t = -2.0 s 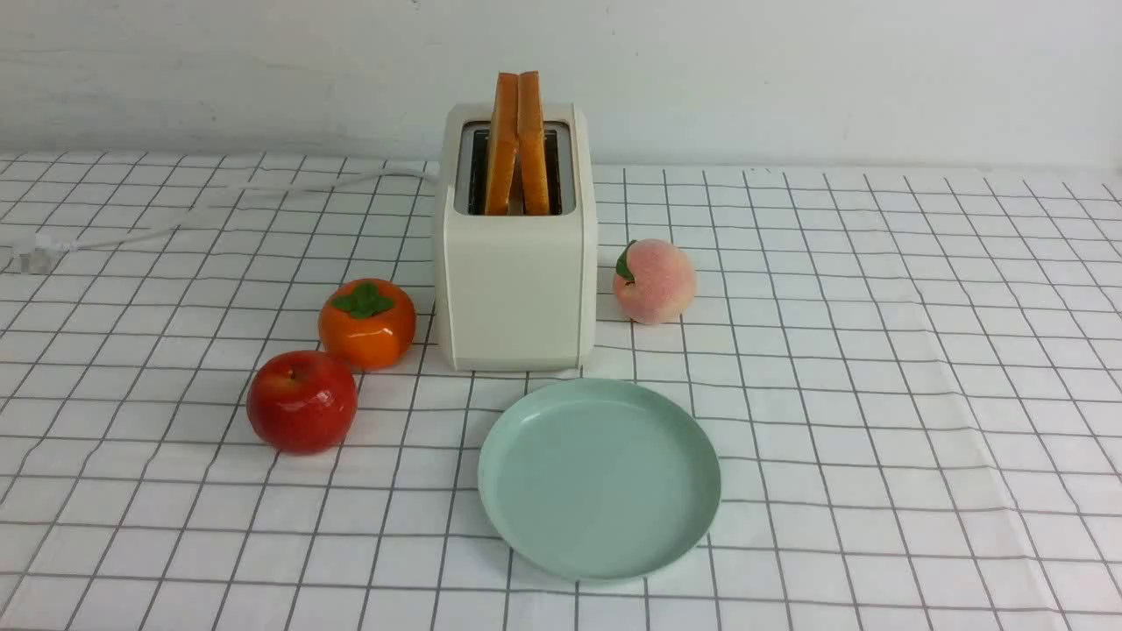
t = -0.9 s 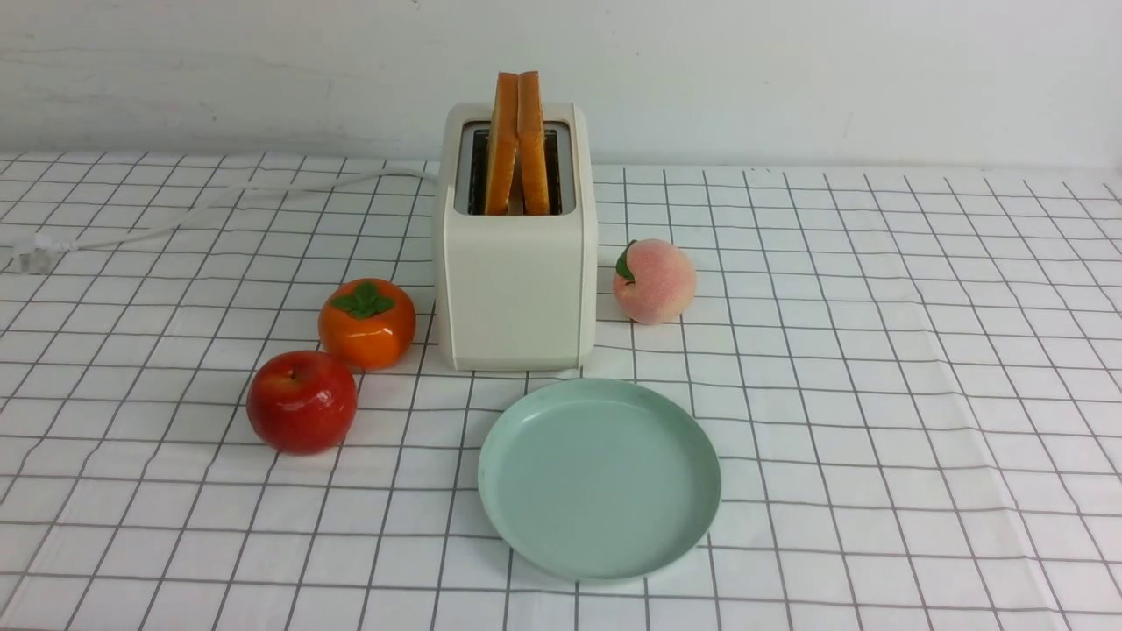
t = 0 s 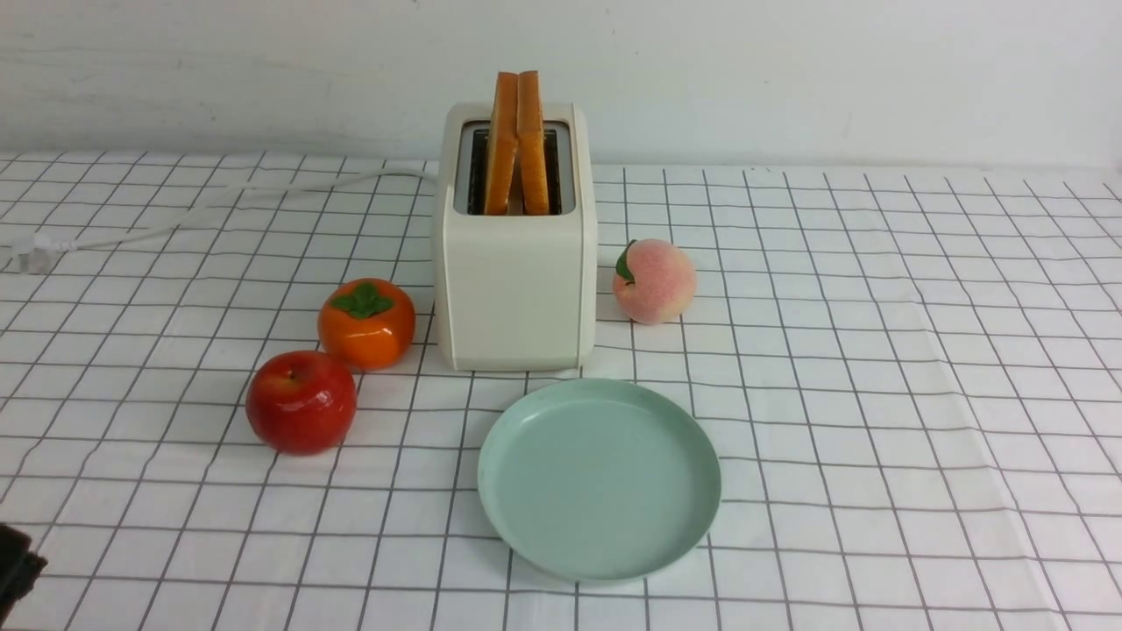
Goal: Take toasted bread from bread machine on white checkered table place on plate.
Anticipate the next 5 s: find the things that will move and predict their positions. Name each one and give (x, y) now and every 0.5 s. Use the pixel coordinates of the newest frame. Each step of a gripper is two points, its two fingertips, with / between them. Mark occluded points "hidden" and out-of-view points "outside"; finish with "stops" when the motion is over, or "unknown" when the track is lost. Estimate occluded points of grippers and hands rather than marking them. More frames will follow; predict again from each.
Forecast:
toasted bread slice: (501, 153) (501, 153) (501, 153) (501, 153) (492, 150) (481, 146) (481, 146) (483, 146) (491, 144) (476, 109) (441, 35)
robot's left gripper: (8, 563)/(7, 540) (169, 477)/(169, 477) (456, 190)/(458, 189) (491, 149)/(538, 159) (490, 132)/(526, 146) (469, 129)/(506, 139) (473, 119)/(503, 127) (475, 113)/(504, 121) (492, 123)/(510, 128) (484, 73)/(496, 76) outside

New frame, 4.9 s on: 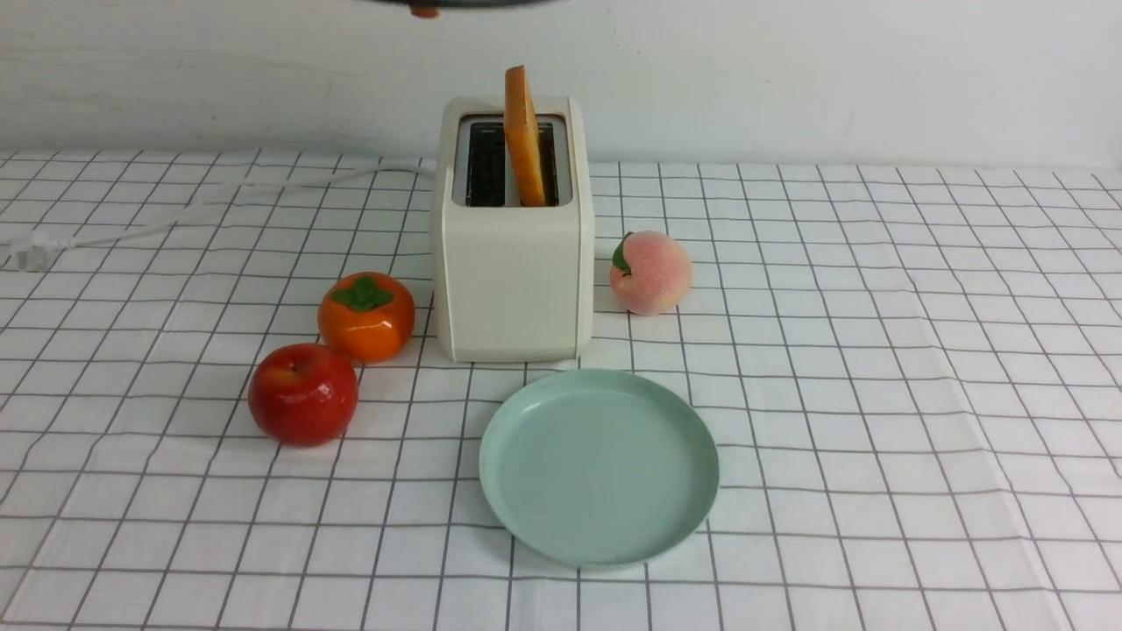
toasted bread slice: (424, 0) (506, 173) (589, 345) (635, 437) (632, 428) (633, 438) (619, 445) (594, 464) stops
robot's left gripper: outside (542, 268)/(556, 267) (611, 356)/(621, 353) (577, 397)/(587, 396) (586, 371)/(596, 370) (581, 396)/(591, 395) (546, 390)/(591, 388) (512, 226)/(566, 237) (332, 191)/(332, 191) (130, 546)/(130, 546) (93, 589)/(93, 589)

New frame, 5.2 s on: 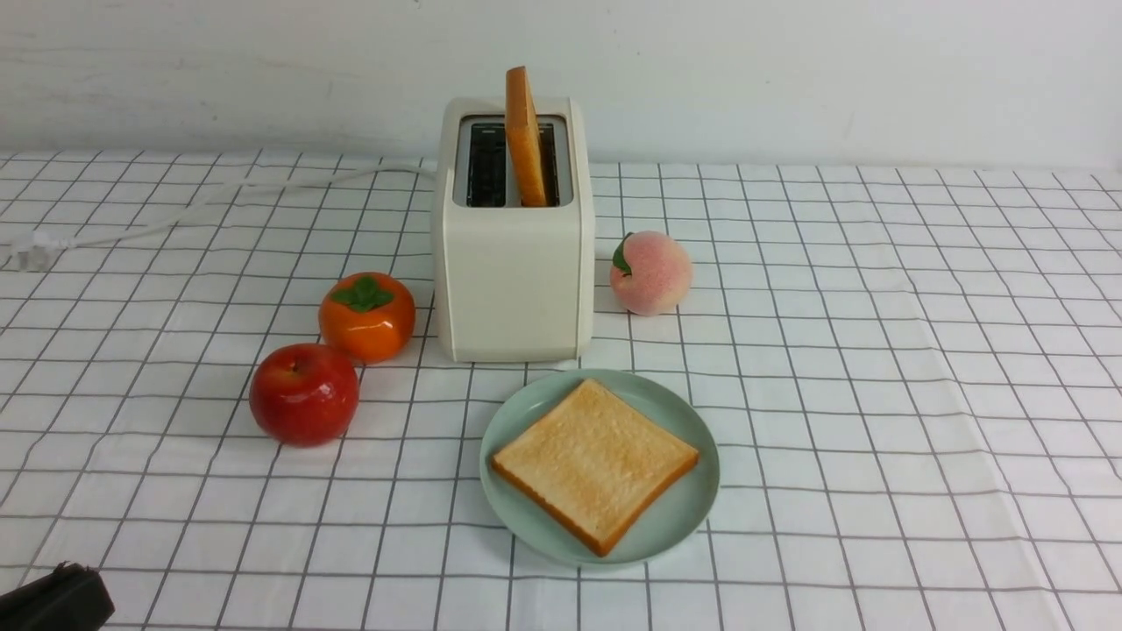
toasted bread slice: (524, 144) (524, 144) (524, 144) (524, 144) (526, 133) (530, 107) (573, 33) (674, 102) (623, 407) (579, 398) (582, 418)
robot's right gripper: outside (987, 399)/(990, 399) (627, 172)/(630, 172) (480, 108)/(526, 102) (491, 120)/(542, 107) (511, 120)/(527, 116) outside outside (621, 357)/(636, 357) (606, 349)/(617, 353) (619, 361)/(628, 365)

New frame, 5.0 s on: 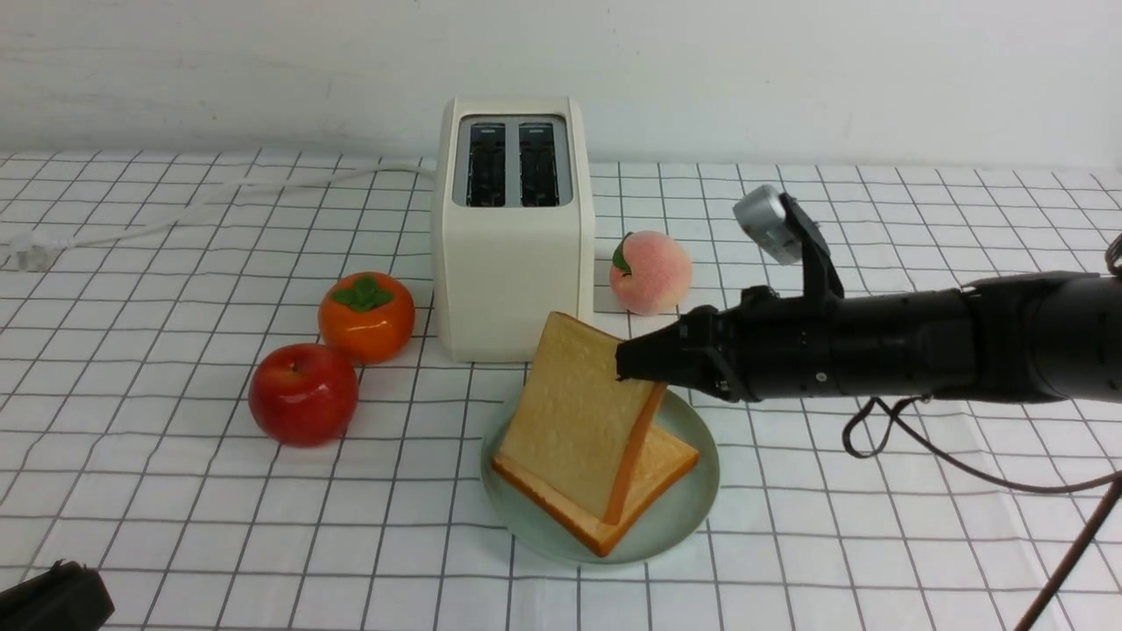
toasted bread slice: (582, 417) (575, 425) (575, 427) (578, 427) (580, 426) (593, 443) stops
robot's right gripper: (619, 359)/(628, 363) (617, 374)/(625, 378) (608, 349)/(617, 352) (606, 370)/(614, 373) (607, 370)/(637, 379) (693, 320)/(738, 317) (1029, 408)/(1030, 408) outside outside outside outside

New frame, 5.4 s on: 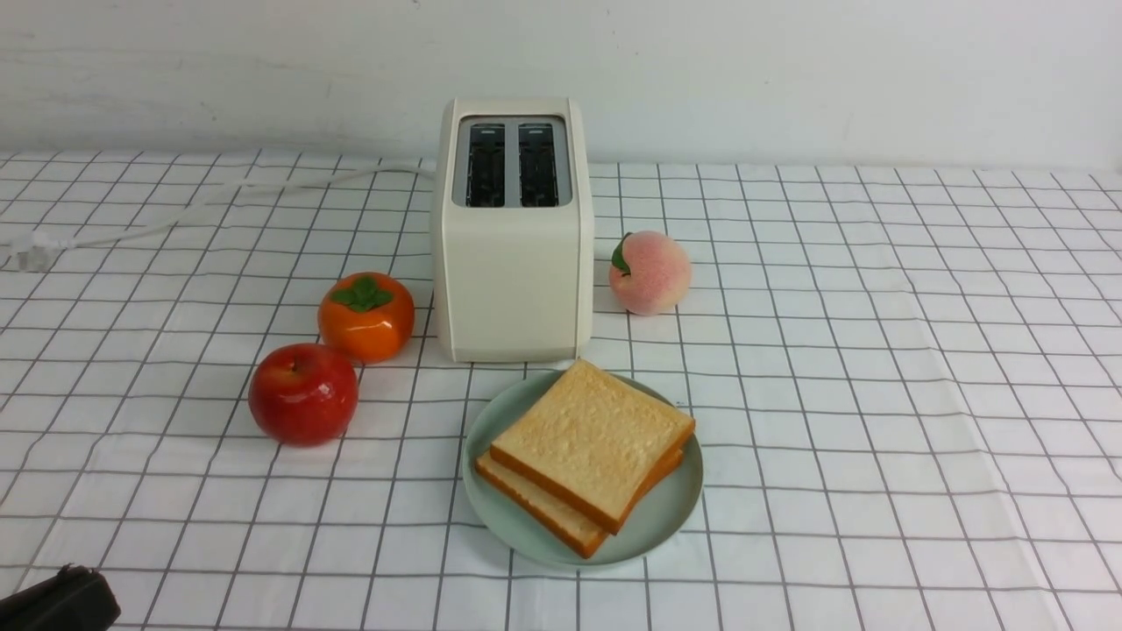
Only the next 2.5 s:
robot's left gripper: (98, 590)/(100, 591) (66, 604)/(66, 604) outside stops

